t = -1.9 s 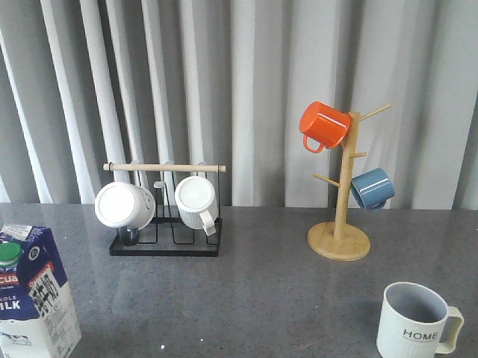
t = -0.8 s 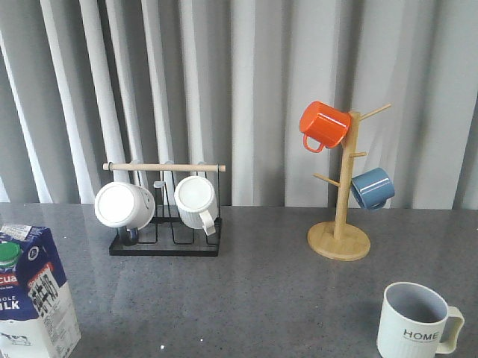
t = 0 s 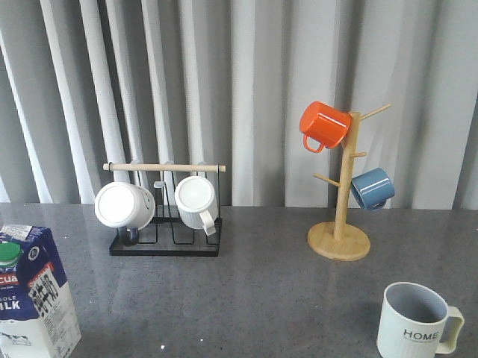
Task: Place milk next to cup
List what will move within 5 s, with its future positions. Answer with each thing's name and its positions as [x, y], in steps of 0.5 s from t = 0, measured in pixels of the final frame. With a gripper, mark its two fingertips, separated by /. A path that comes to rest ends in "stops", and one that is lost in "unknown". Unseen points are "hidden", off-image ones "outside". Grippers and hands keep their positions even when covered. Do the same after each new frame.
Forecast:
white HOME mug: [417, 322] [417, 322] [417, 322] [417, 322] [417, 322] [417, 322] [417, 322] [403, 320] [343, 314] [286, 316] [273, 326]
robot's right gripper: outside outside outside outside outside outside [469, 336]/outside [467, 326]/[469, 326] [394, 311]/[395, 311] [324, 314]/[326, 314] [325, 331]/[328, 331]

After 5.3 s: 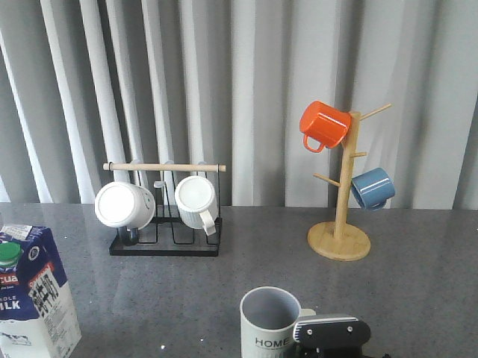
robot's left gripper: outside outside outside outside outside outside outside outside outside/[36, 236] outside/[50, 253] [10, 265]/[52, 265]
robot's right gripper: [321, 336]/[332, 336] [330, 347]/[349, 344] [370, 350]/[390, 342] outside outside stops

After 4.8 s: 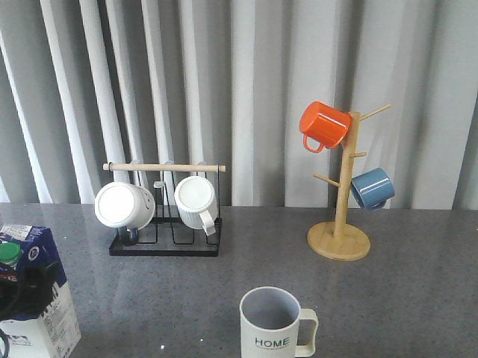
blue and white milk carton: [34, 295] [35, 295] [38, 278] [71, 248] [148, 257] [197, 284] [198, 295] [198, 298] [199, 297] stops
robot's left gripper: [3, 262]/[54, 262] [17, 263]/[43, 262] [17, 261]/[43, 259] [20, 200]/[50, 194] [155, 230]/[185, 227] [184, 259]/[212, 256] [184, 280]/[212, 277] [185, 280]/[212, 277] [186, 280]/[214, 277] [174, 278]/[229, 277] [154, 194]/[211, 191]

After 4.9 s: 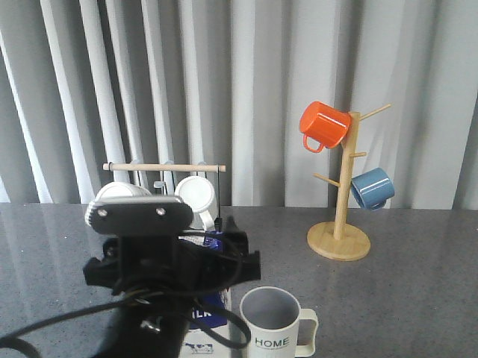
robot's left gripper: [160, 221]/[221, 219] [158, 133]/[158, 133] [254, 46]/[254, 46] [137, 187]/[137, 187] outside outside stops

